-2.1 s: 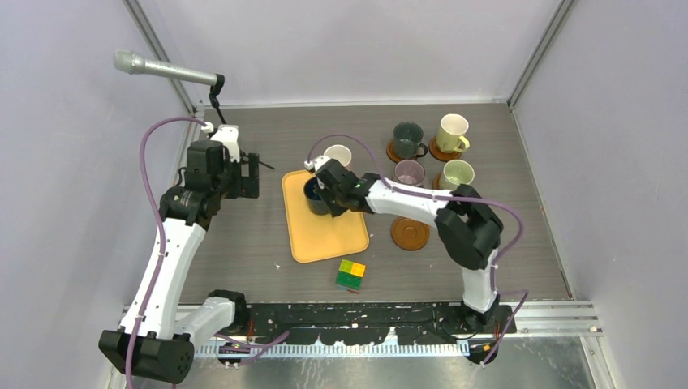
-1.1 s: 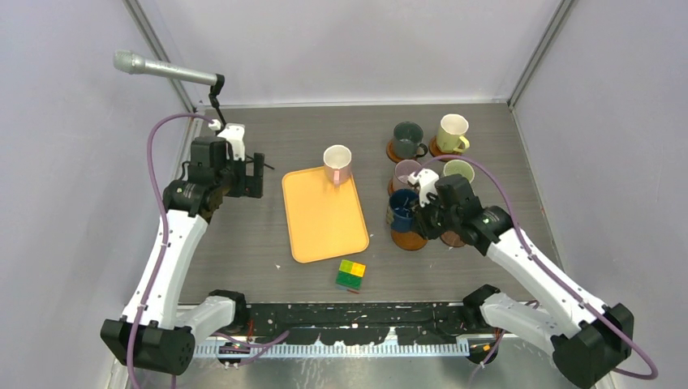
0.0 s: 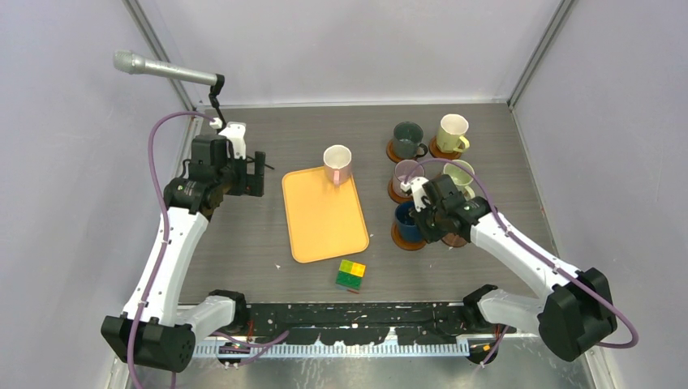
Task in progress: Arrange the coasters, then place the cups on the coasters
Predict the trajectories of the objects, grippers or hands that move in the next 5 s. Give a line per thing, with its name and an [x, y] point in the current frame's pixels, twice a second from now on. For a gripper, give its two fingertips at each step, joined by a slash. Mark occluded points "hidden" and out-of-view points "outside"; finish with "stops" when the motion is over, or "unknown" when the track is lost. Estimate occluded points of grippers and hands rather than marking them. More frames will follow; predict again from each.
pink mug: [338, 164] [338, 164] [338, 164] [338, 164] [338, 164] [338, 164] hidden [358, 154] [411, 151] [454, 194] [460, 218]
robot's right gripper: [422, 236]/[426, 233] [417, 238]/[427, 231] [414, 243]/[431, 226] [373, 187]/[397, 175] [328, 176]/[353, 170] [329, 178]/[349, 174] [338, 180]/[348, 178] [358, 185]/[362, 183] [422, 161]/[426, 158] [473, 219]/[477, 217] [471, 240]/[475, 238]

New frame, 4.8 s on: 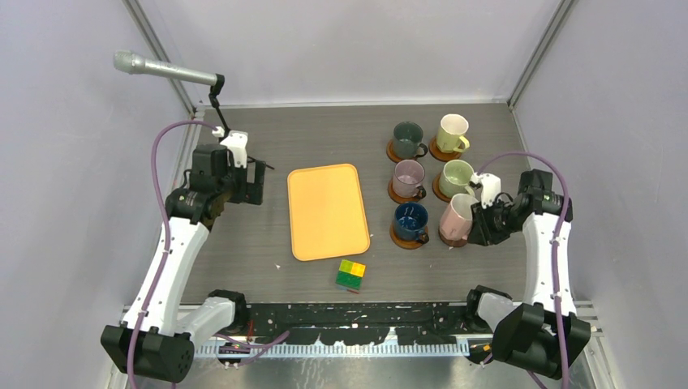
robot's left gripper: [226, 183]/[261, 189] [227, 186]/[261, 191] [227, 186]/[261, 191] [227, 186]/[261, 191] [227, 186]/[261, 191] [227, 186]/[261, 191] [227, 186]/[261, 191] [231, 187]/[264, 195] [277, 210]/[296, 234] [297, 244]/[301, 273] [307, 242]/[307, 260]
robot's right gripper: [469, 239]/[473, 237] [473, 239]/[478, 238] [472, 239]/[477, 237] [471, 240]/[475, 238] [470, 243]/[474, 241] [463, 254]/[477, 248] [461, 259]/[482, 247] [469, 238]/[492, 225] [468, 196]/[493, 190] [464, 188]/[488, 185] [464, 187]/[487, 184]

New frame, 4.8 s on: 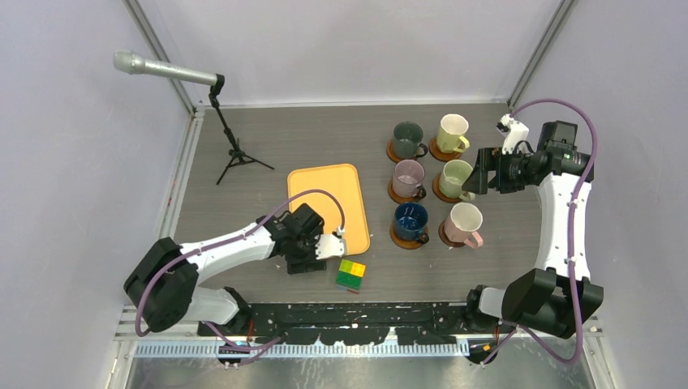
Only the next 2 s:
orange tray: [328, 212] [335, 198] [338, 191] stops
robot's left gripper: [302, 246]/[303, 268] [316, 233]/[315, 247] [316, 223]/[315, 235] [304, 212]/[308, 243] [275, 169]/[301, 188]
robot's right gripper: [464, 187]/[487, 184] [464, 187]/[487, 185] [464, 187]/[487, 185] [465, 178]/[488, 177] [430, 174]/[453, 169]

